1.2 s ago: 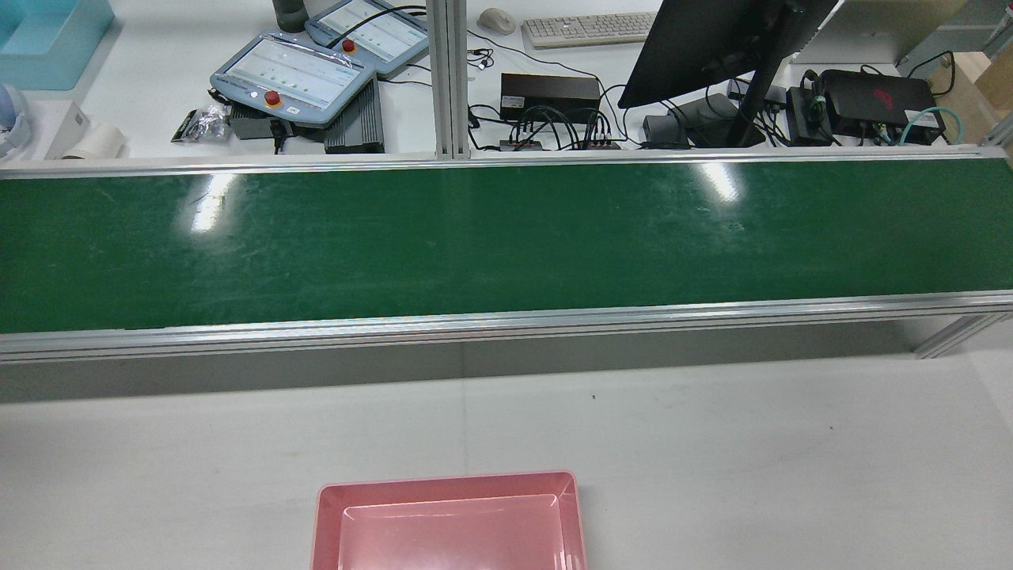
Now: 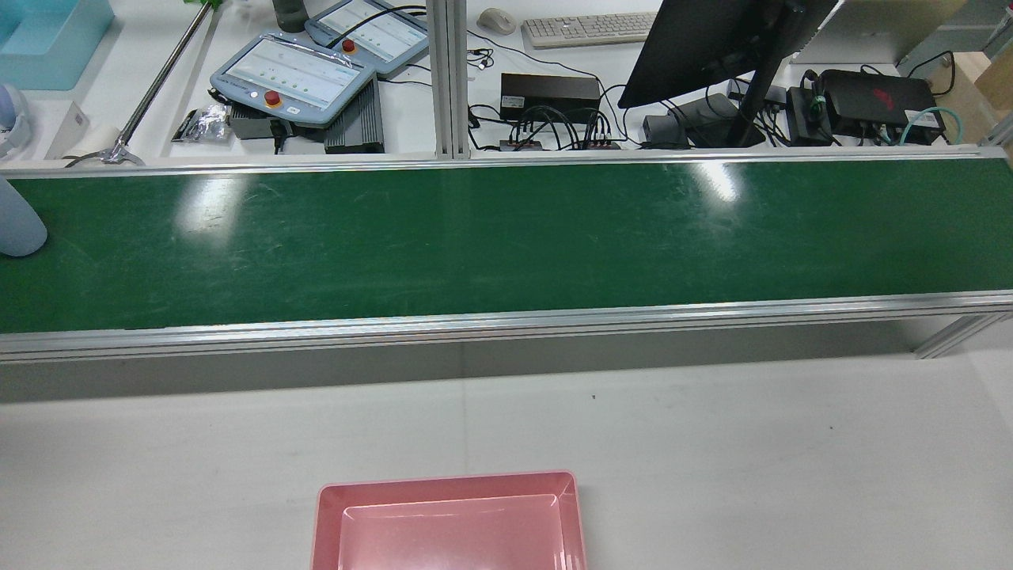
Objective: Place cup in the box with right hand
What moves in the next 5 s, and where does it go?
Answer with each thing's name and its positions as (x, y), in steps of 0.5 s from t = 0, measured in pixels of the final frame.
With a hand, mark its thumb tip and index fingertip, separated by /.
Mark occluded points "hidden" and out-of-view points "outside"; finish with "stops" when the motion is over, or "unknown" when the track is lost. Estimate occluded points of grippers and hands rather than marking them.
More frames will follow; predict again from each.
light blue plastic cup: (5, 212) (76, 206) (154, 204) (238, 202) (321, 199) (402, 197) (480, 195) (558, 193) (634, 190) (703, 189) (765, 187)
right robot hand: outside outside (902, 157)/(883, 95) (828, 158)/(815, 98) (795, 173)/(784, 115) (770, 188)/(758, 130) (757, 204)/(745, 141) (747, 217)/(734, 150) (744, 222)/(730, 153) (736, 217)/(731, 154) (739, 211)/(736, 152)

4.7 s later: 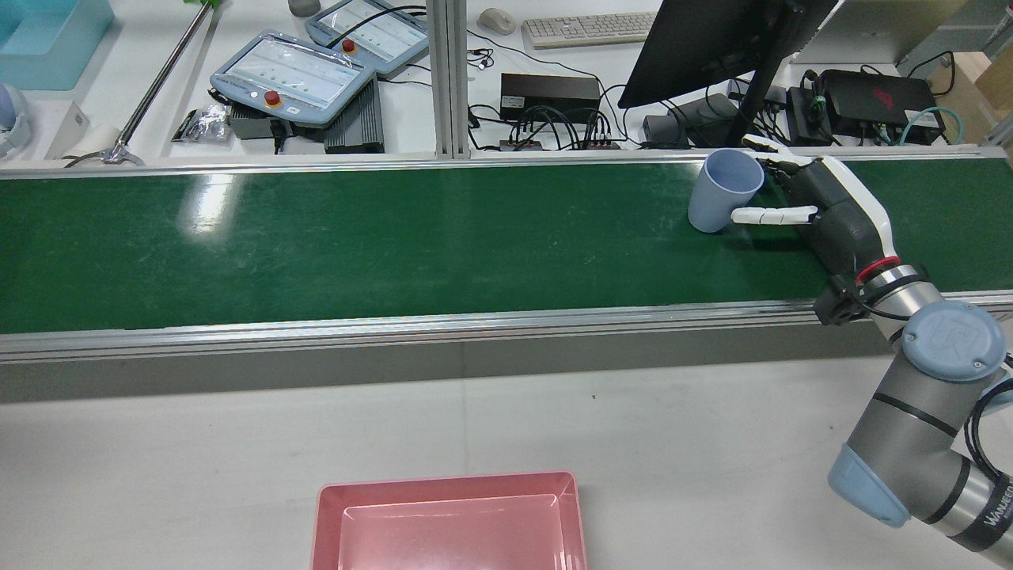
light blue plastic cup: (723, 188) (780, 186) (792, 171) (804, 157) (672, 279) (581, 427) (552, 483) (464, 519) (372, 555) (359, 560) (359, 560)
right robot hand: (733, 215)/(731, 154) (742, 208)/(738, 151) (754, 190)/(744, 137) (766, 173)/(750, 124) (636, 322)/(612, 255) (544, 479)/(522, 404) (512, 539)/(490, 442) (607, 466)/(563, 352) (708, 386)/(640, 257) (845, 264)/(785, 162) outside

